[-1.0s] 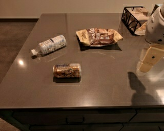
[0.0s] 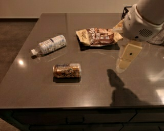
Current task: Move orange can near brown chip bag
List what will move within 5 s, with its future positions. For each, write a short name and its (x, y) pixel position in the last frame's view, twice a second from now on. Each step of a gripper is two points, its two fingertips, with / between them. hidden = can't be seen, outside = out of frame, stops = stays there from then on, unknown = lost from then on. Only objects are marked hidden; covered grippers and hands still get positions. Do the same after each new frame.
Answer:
orange can: (67, 71) (67, 71) (67, 71) (67, 71) (67, 71) (67, 71) (70, 68) (75, 65) (84, 60) (92, 56) (98, 53)
robot gripper: (119, 71)/(114, 30) (102, 75)/(97, 36) (85, 80)/(80, 41) (73, 83)/(69, 47) (72, 83)/(69, 53) (70, 82)/(69, 59) (73, 78)/(72, 61) (78, 72)/(78, 59) (87, 67)/(87, 55) (94, 63)/(95, 51) (99, 60)/(101, 49)

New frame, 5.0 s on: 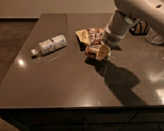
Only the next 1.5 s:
orange can: (98, 53) (99, 51) (100, 51) (101, 51)
robot gripper: (99, 60)/(101, 49) (99, 57)/(102, 46) (99, 57)/(103, 47) (98, 59)/(104, 43)

